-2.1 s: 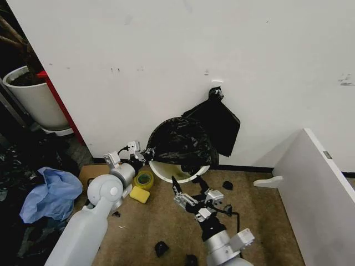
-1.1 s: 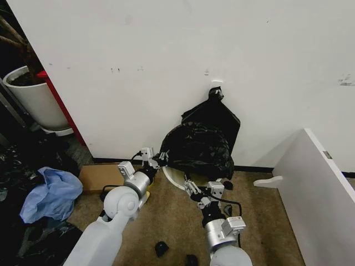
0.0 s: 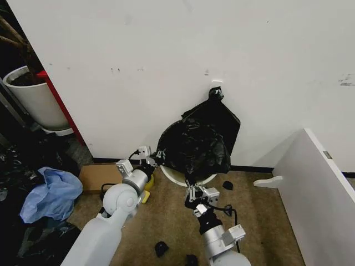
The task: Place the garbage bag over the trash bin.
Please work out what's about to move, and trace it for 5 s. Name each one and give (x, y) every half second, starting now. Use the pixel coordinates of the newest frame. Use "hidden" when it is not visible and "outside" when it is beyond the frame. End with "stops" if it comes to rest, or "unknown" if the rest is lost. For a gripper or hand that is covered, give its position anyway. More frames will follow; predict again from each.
black garbage bag: (194, 150) (187, 142) (185, 141) (185, 142) (186, 142) (187, 142) (186, 142) (180, 138) (176, 136) (177, 137) (179, 138)
white trash bin: (191, 154) (184, 144) (183, 143) (183, 145) (184, 146) (185, 147) (184, 146) (178, 142) (174, 138) (176, 139) (178, 140)
robot's left gripper: (165, 148) (158, 142) (157, 142) (157, 143) (158, 144) (159, 145) (158, 145) (153, 141) (148, 139) (150, 140) (152, 141)
robot's right gripper: (189, 175) (178, 188) (187, 181) (196, 174) (197, 167) (197, 166) (196, 167) (187, 176) (187, 183) (191, 179) (188, 176)

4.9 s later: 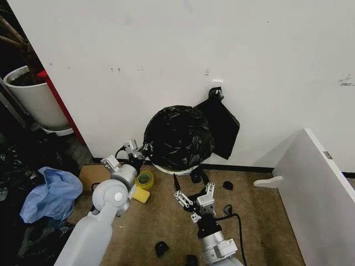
robot's right gripper: (189, 177) (187, 173) (184, 172) (185, 170) (184, 172) (182, 173) (180, 171) (180, 168) (178, 169) (172, 185) (178, 183)

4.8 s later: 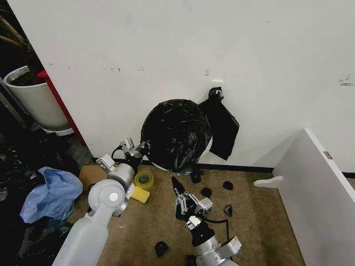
black garbage bag: (176, 135) (177, 136) (179, 136) (179, 135) (177, 131) (175, 133) (174, 138) (177, 146) (179, 146) (174, 144) (175, 146)
robot's left gripper: (149, 139) (151, 139) (150, 139) (154, 140) (154, 140) (151, 140) (149, 137) (152, 144) (153, 149) (149, 152) (147, 155)
robot's right gripper: (176, 184) (181, 181) (182, 184) (183, 176) (188, 168) (184, 172) (176, 183) (189, 178) (203, 171) (206, 167) (211, 167)

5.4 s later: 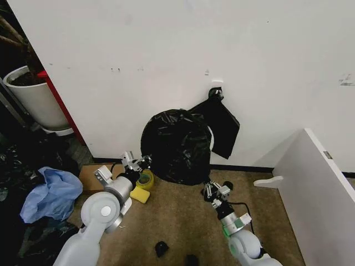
black garbage bag: (176, 147) (183, 150) (185, 150) (181, 158) (182, 163) (204, 177) (213, 184) (217, 186) (221, 189) (224, 190) (225, 193)
white trash bin: (177, 145) (184, 147) (184, 148) (180, 156) (182, 161) (203, 176) (211, 183) (215, 185) (219, 187) (222, 188) (223, 190)
robot's left gripper: (150, 154) (159, 161) (157, 159) (155, 163) (155, 169) (171, 173) (186, 181) (188, 182) (191, 185) (192, 185) (193, 187)
robot's right gripper: (205, 174) (216, 167) (227, 172) (248, 184) (222, 158) (211, 171) (212, 187) (217, 186) (224, 174) (227, 167) (223, 167)

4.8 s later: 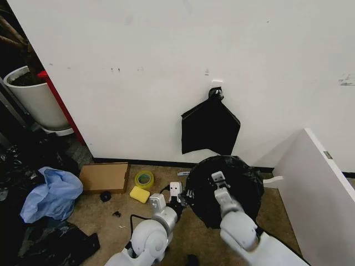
black garbage bag: (225, 191) (225, 197) (220, 191) (218, 188) (216, 185) (215, 183) (216, 182) (215, 181) (206, 180) (201, 180) (200, 181)
white trash bin: (223, 189) (224, 191) (218, 187) (215, 185) (213, 183) (212, 181) (214, 180) (213, 180) (204, 178) (200, 178) (199, 179)
robot's left gripper: (193, 187) (194, 188) (189, 181) (185, 181) (182, 177) (183, 176) (184, 176) (184, 176) (174, 173) (172, 175) (170, 173)
robot's right gripper: (219, 171) (227, 166) (218, 175) (220, 176) (215, 174) (214, 184) (221, 179) (219, 168) (190, 156) (199, 153) (212, 153)

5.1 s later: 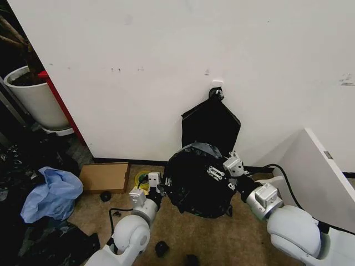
robot's left gripper: (170, 173) (170, 173) (171, 173) (171, 173) (171, 175) (171, 175) (171, 174) (172, 175) (174, 175) (176, 171) (177, 167)
robot's right gripper: (212, 155) (213, 153) (214, 153) (216, 150) (211, 150) (211, 154) (211, 153) (209, 150) (218, 151) (227, 150) (226, 142)

